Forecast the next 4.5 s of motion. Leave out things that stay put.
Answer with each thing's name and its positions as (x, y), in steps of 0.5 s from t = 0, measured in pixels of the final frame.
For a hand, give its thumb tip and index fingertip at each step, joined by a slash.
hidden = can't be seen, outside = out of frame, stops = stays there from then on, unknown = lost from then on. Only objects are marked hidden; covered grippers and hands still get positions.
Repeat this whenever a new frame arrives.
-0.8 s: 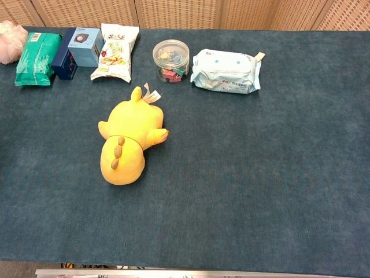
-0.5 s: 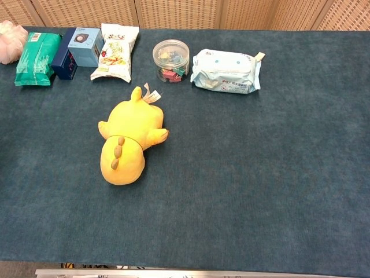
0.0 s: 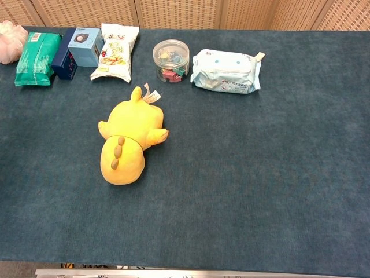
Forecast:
five-fingered robot hand: outside (57, 120)/(71, 75) (107, 120)/(125, 77) (147, 120)/(165, 81) (162, 119)/(174, 86) (158, 111)/(166, 81) (158, 108)/(166, 78) (168, 114)/(174, 84) (147, 105)/(151, 75) (122, 90)/(125, 57)

